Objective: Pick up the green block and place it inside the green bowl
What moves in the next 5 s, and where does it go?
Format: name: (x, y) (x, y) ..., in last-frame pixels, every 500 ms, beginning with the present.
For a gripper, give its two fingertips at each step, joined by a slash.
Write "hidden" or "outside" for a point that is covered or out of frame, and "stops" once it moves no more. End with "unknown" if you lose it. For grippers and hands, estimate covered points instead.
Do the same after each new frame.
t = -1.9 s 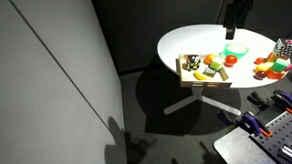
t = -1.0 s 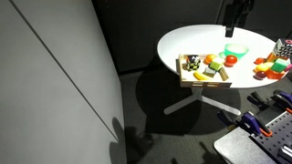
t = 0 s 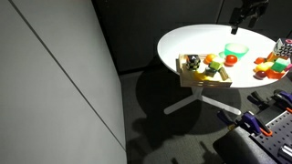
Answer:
gripper: (251, 28)/(235, 34) (260, 35)/(243, 40) (261, 41)/(244, 44) (258, 48)/(241, 49) (258, 48)/(241, 49) (260, 51)/(243, 52) (263, 53)/(246, 54) (266, 52)/(249, 54) (275, 51)/(258, 54) (281, 55)/(264, 57) (287, 56)/(269, 59)

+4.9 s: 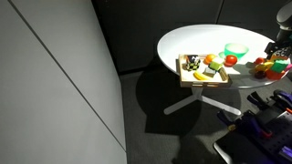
green block: (280, 65) (280, 65) (280, 65) (279, 65) (278, 65) (274, 61) (268, 55) (259, 51) (250, 47) (242, 44) (239, 45)
gripper: (286, 56)/(269, 59) (288, 58)/(272, 62) (288, 60)/(274, 64) (287, 63)/(274, 66) (284, 64)/(275, 67) (279, 59)/(271, 62) (273, 53)/(265, 55) (264, 46)/(256, 48) (254, 45)/(246, 46) (248, 43)/(240, 44) (245, 44)/(237, 45)

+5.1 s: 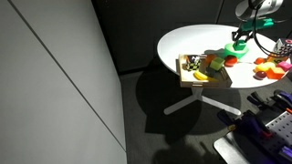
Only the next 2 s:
green block: (239, 46) (234, 52) stops
gripper: (245, 44)/(236, 45) (247, 41)/(233, 43) (246, 38)/(232, 38) (248, 35)/(233, 36) (256, 33)/(240, 34)

